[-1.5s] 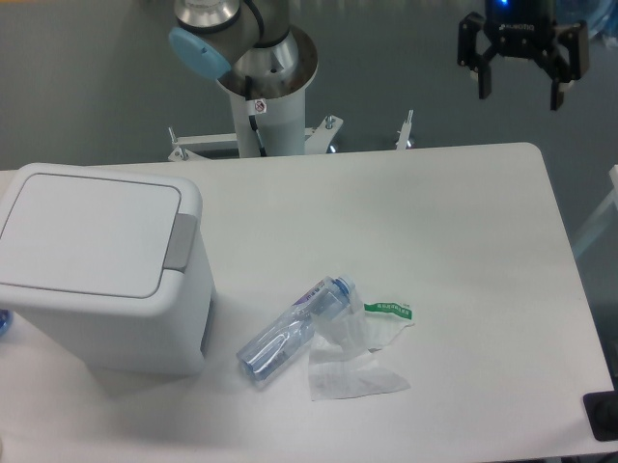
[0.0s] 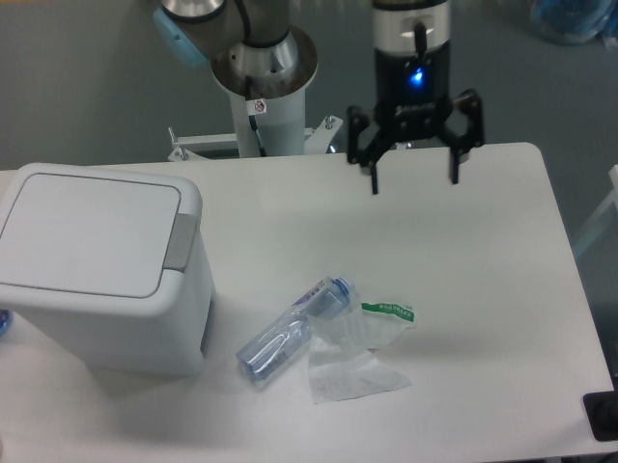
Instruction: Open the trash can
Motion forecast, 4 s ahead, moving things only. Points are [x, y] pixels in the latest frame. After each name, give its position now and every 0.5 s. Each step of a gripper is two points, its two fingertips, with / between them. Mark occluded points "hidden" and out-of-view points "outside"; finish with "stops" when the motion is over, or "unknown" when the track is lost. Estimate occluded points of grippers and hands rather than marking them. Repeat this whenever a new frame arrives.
white trash can lid: [87, 234] [87, 234] [87, 234] [87, 234] [87, 234] [87, 234] [87, 234] [77, 223] [29, 201]
gripper: [457, 176]/[383, 186] [374, 222]/[306, 232] [301, 244]/[230, 247] [275, 245]/[204, 246] [264, 245]/[192, 244] stops

